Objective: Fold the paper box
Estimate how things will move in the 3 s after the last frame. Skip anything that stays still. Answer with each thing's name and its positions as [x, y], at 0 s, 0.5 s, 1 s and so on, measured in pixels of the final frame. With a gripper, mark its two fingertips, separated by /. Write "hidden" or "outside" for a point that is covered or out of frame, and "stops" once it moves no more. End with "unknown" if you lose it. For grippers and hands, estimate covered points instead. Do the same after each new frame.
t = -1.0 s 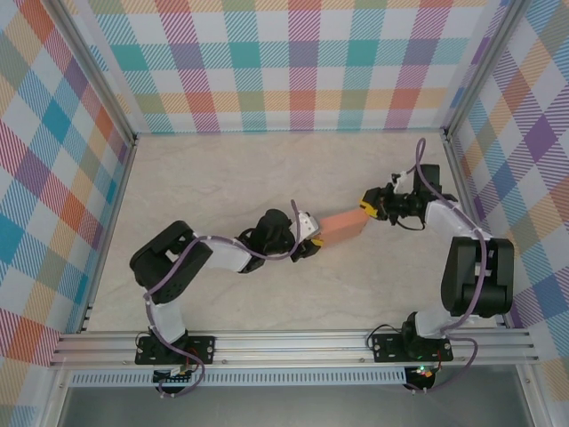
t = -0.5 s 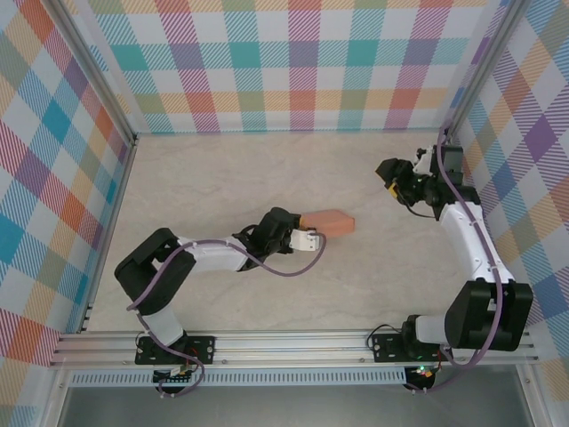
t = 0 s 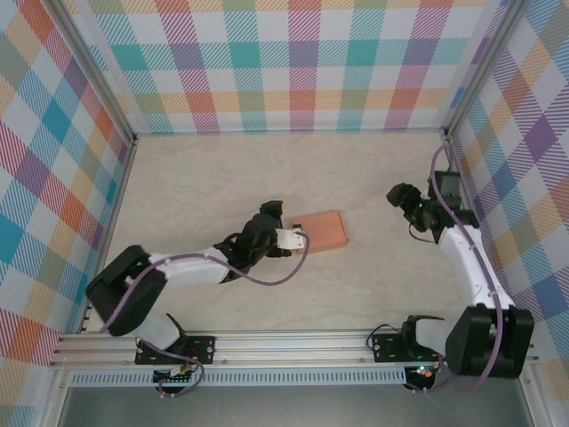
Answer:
robot's left gripper: [283, 207]/[289, 236] [181, 191]/[214, 193] [194, 194]/[224, 195] [190, 188]/[221, 189] [182, 216]/[212, 214] [183, 210]/[212, 208] [182, 210]/[211, 208]
robot's right gripper: [392, 196]/[408, 211] [384, 206]/[416, 208] [377, 210]/[406, 211] [380, 204]/[410, 206] stops

